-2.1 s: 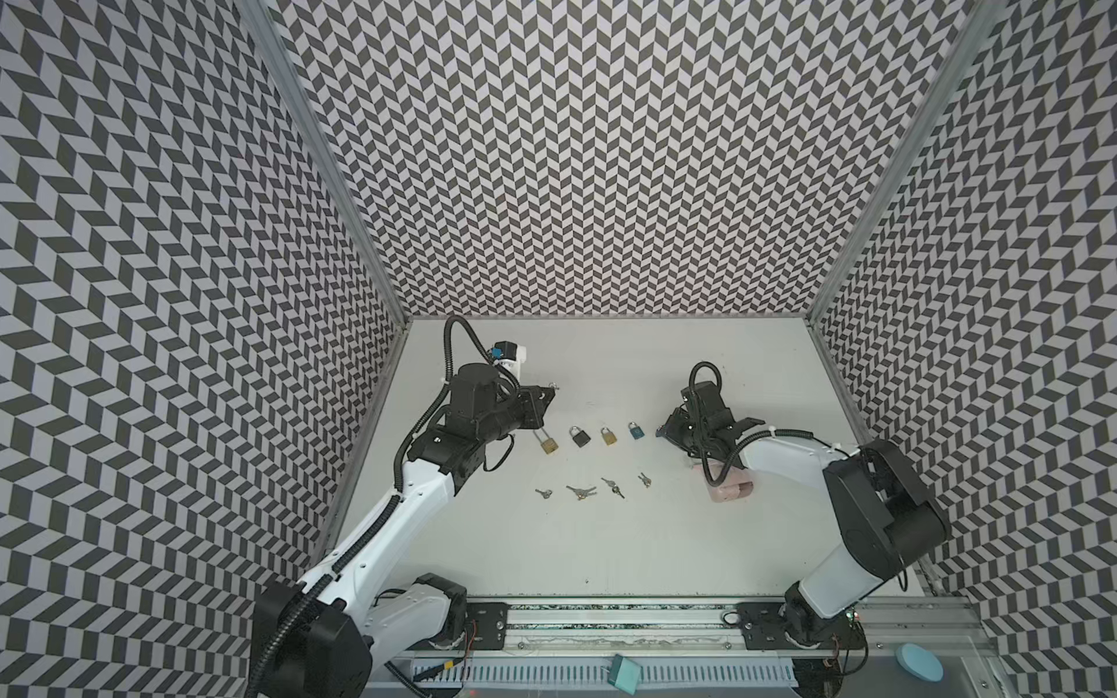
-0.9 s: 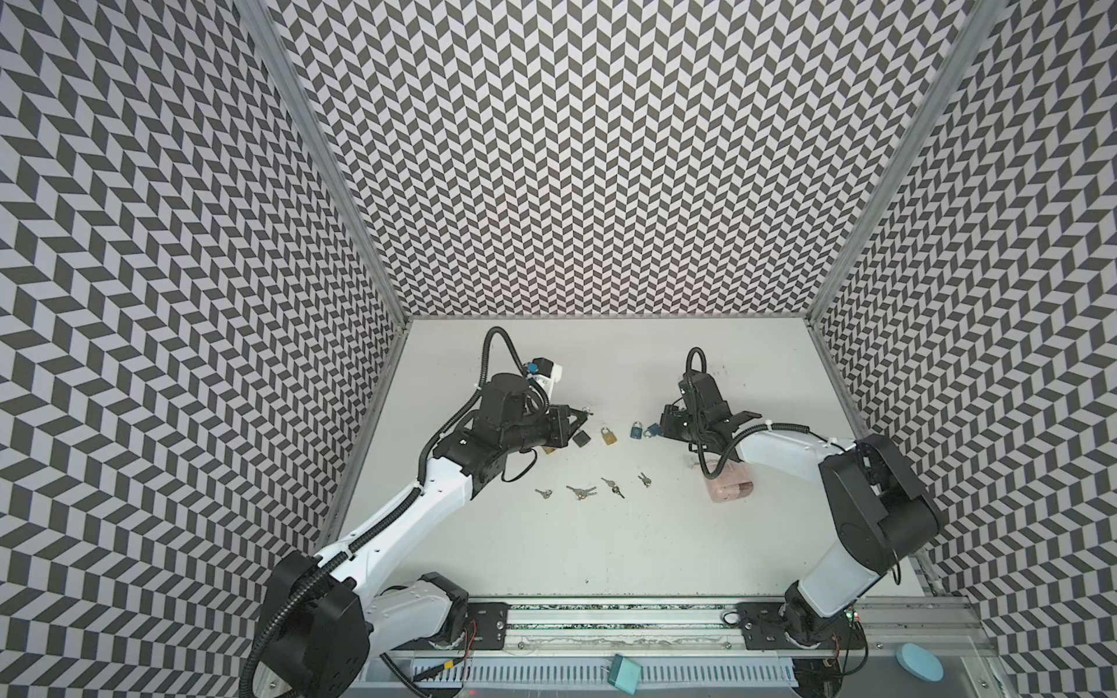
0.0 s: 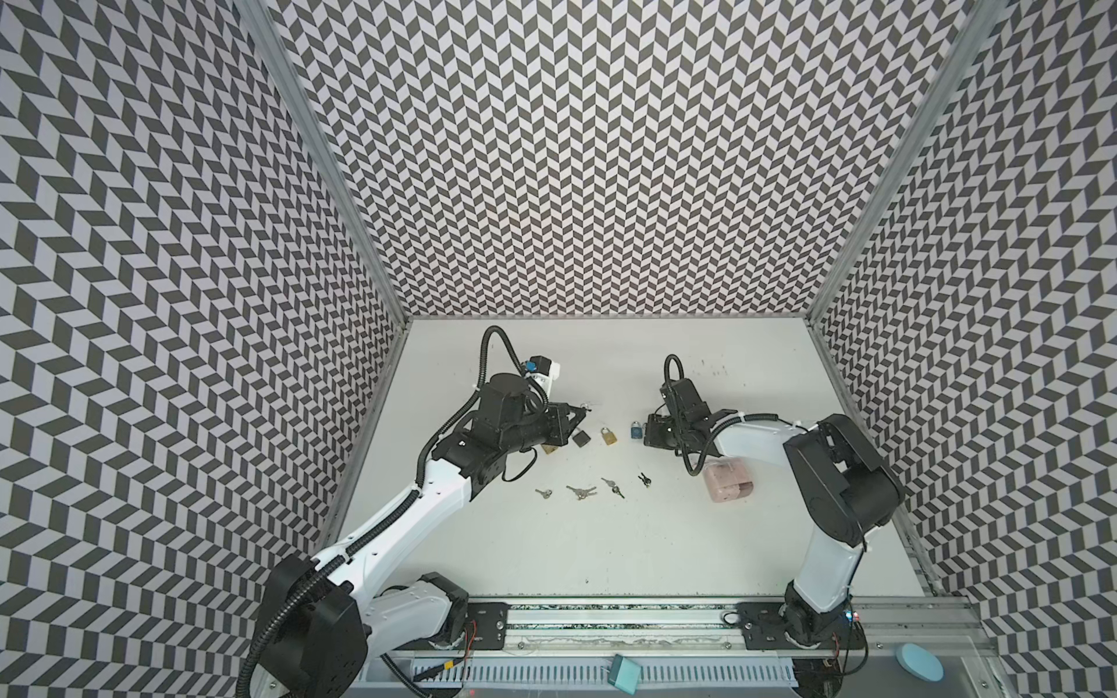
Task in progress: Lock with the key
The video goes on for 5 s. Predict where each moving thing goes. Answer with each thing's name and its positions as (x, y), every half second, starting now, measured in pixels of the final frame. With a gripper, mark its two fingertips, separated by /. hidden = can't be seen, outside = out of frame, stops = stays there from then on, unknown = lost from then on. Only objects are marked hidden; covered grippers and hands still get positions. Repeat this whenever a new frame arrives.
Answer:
right gripper: (646, 433)/(648, 441) (644, 428)/(646, 436) (644, 428)/(646, 436) (640, 428)/(641, 436) (645, 423)/(648, 432) (655, 415)/(660, 425) (659, 411)/(664, 421) (654, 417)/(661, 424) (653, 417)/(661, 424) (650, 413)/(658, 424) (640, 399)/(645, 423)

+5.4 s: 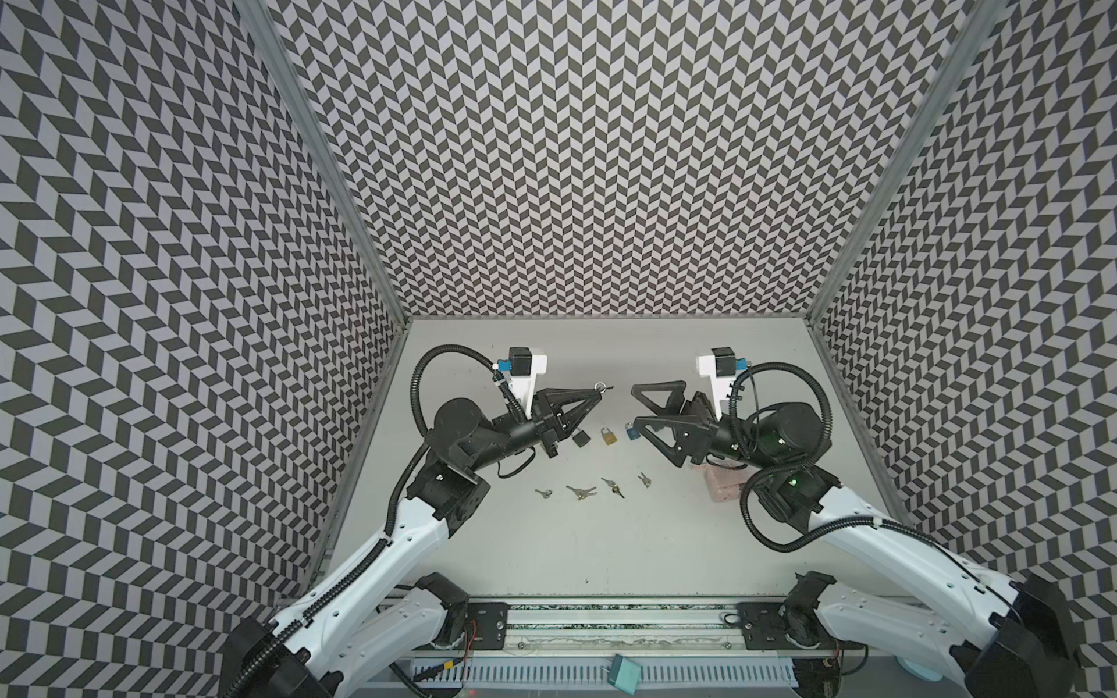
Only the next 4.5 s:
small silver key: (604, 387) (613, 398) (614, 400) (613, 400) hidden hidden hidden (672, 462) stops
left gripper: (600, 391)/(602, 394) (609, 400)/(609, 403) (612, 403)/(613, 407) (611, 401)/(614, 410) (557, 396)/(595, 401) (546, 403)/(588, 403) (502, 403)/(542, 402) (471, 401)/(510, 400) (460, 397)/(497, 398) (454, 394)/(489, 396)
right gripper: (632, 387)/(635, 422) (618, 391)/(623, 412) (613, 393)/(617, 406) (611, 394)/(613, 400) (660, 441)/(661, 447) (668, 461)/(672, 466) (687, 414)/(715, 418) (707, 388)/(748, 391) (727, 393)/(768, 396) (736, 404)/(778, 407)

